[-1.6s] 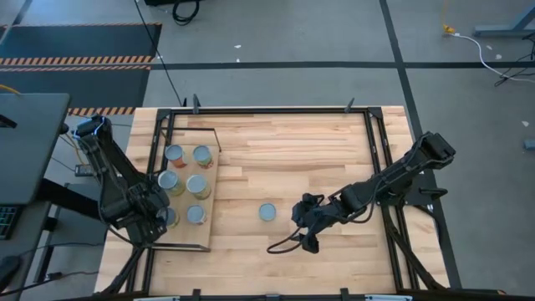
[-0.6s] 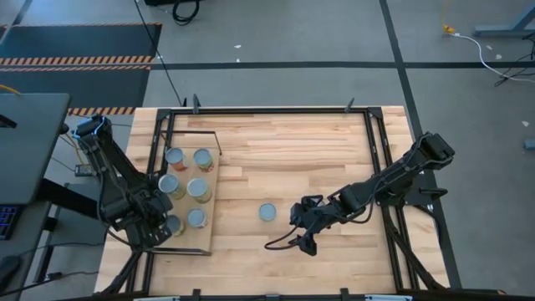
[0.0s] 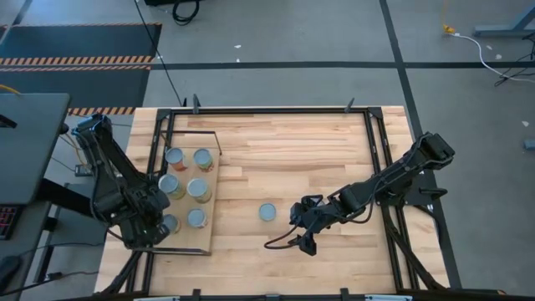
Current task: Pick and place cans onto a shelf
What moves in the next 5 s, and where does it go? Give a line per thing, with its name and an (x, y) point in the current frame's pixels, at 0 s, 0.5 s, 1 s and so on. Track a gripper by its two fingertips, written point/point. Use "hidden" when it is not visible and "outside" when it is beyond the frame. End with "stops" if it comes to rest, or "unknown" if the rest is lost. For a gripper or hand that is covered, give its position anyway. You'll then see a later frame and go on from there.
robot's left gripper: (162, 220)/(162, 220) (166, 219)/(166, 219) (165, 217)/(165, 217) (182, 207)/(182, 208) (201, 160)/(201, 161) (207, 167)/(207, 167) (213, 204)/(213, 204) (207, 216)/(207, 217) (219, 225)/(219, 226) (224, 242)/(224, 242) (228, 240)/(228, 240)
robot's right gripper: (288, 244)/(291, 225) (288, 242)/(290, 223) (288, 242)/(290, 223) (287, 242)/(289, 224) (270, 183)/(284, 176) (264, 188)/(276, 182) (262, 190)/(274, 184) stops

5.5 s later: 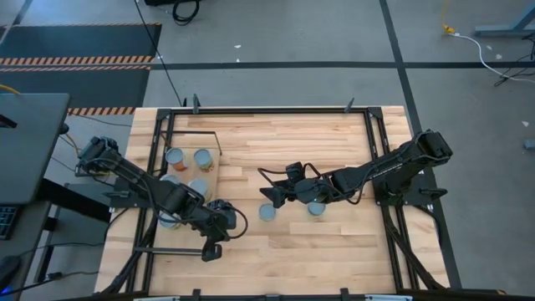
robot's left gripper: (228, 240)/(228, 240) (229, 239)/(229, 239) (229, 238)/(229, 238) (230, 238)/(230, 238) (224, 249)/(224, 249) (224, 251)/(224, 252) (224, 251)/(224, 252) (221, 253)/(221, 253) (220, 250)/(220, 250) (222, 250)/(222, 250) (240, 253)/(240, 253)

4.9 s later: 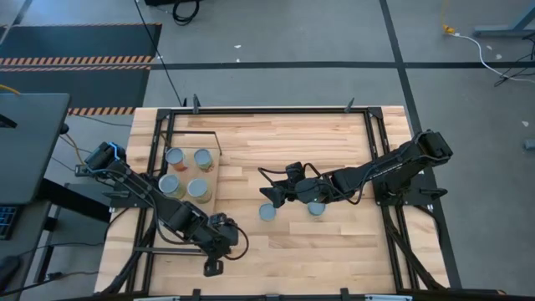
robot's left gripper: (229, 253)/(229, 253) (264, 221)/(264, 221) (236, 221)/(236, 221) (250, 209)/(253, 220) (261, 200)/(264, 220) (271, 201)/(272, 222) (271, 201)/(272, 222) (269, 198)/(271, 218) (266, 200)/(268, 215) (206, 216)/(218, 229) (177, 225)/(194, 230)
robot's right gripper: (260, 189)/(271, 184) (260, 190)/(271, 184) (258, 189)/(268, 184) (286, 171)/(292, 157) (310, 154)/(315, 141) (302, 160)/(308, 148) (301, 164)/(306, 152) (301, 164)/(307, 152) (303, 174)/(307, 160) (302, 199)/(305, 184) (290, 209)/(296, 197)

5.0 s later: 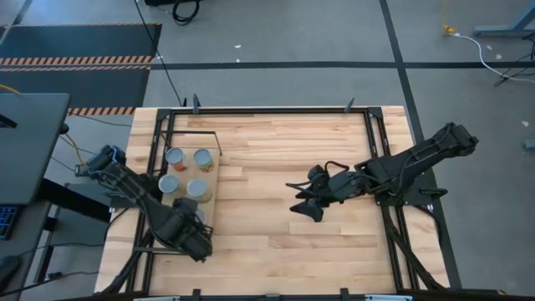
robot's left gripper: (177, 225)/(194, 230) (183, 237)/(200, 242) (182, 237)/(199, 242) (184, 236)/(201, 240) (182, 240)/(202, 244) (179, 235)/(199, 242) (188, 242)/(189, 242) (190, 246)/(190, 247) (194, 247)/(195, 247) stops
robot's right gripper: (290, 209)/(296, 197) (295, 219)/(298, 208) (297, 222)/(299, 211) (299, 225)/(299, 212) (303, 232)/(303, 220) (298, 225)/(299, 213) (296, 219)/(297, 208) (296, 219)/(297, 208) (297, 220)/(298, 210) (293, 216)/(293, 207) (293, 217)/(289, 204)

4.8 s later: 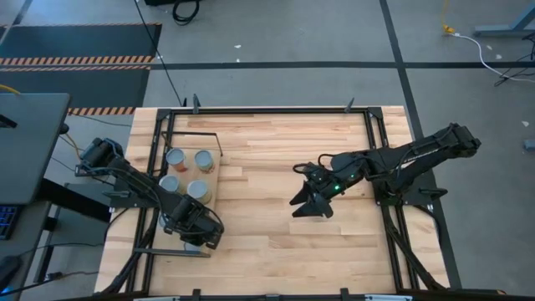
green-label can: hidden hidden (316, 207) (316, 207) (306, 206) (307, 205) (305, 205) (285, 206) (281, 206) (275, 208) (269, 210)
robot's left gripper: (196, 243)/(197, 244) (196, 243)/(198, 244) (197, 230)/(204, 235) (244, 195)/(249, 202) (247, 184)/(252, 192) (232, 184)/(238, 192) (228, 199)/(233, 208) (213, 198)/(222, 208) (225, 185)/(233, 204) (238, 202)/(242, 221) (254, 206)/(256, 221)
robot's right gripper: (293, 216)/(291, 205) (292, 215)/(286, 201) (308, 216)/(307, 199) (335, 210)/(338, 193) (305, 213)/(306, 194) (317, 206)/(317, 189) (318, 204)/(318, 204) (295, 204)/(295, 204) (292, 204)/(292, 204) (287, 206)/(287, 206) (312, 203)/(313, 198)

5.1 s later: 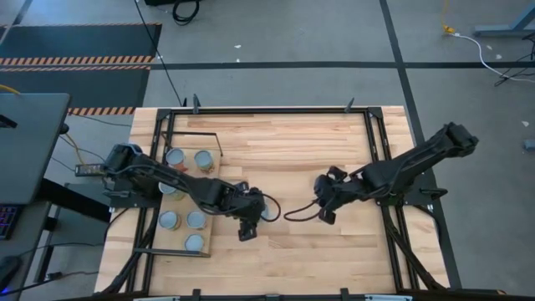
green-label can: (268, 211) hidden hidden hidden hidden hidden hidden hidden (160, 241) stops
robot's left gripper: (256, 207)/(258, 221) (255, 211)/(257, 233) (257, 198)/(263, 218) (260, 198)/(266, 217) (259, 199)/(265, 218) (237, 198)/(246, 209) (190, 213)/(203, 222) (160, 229)/(173, 238) (151, 236)/(164, 244) (154, 241)/(168, 249) (152, 242)/(168, 251)
robot's right gripper: (313, 202)/(315, 195) (310, 194)/(315, 180) (309, 196)/(316, 179) (308, 194)/(316, 177) (307, 191)/(314, 175) (305, 192)/(313, 176) stops

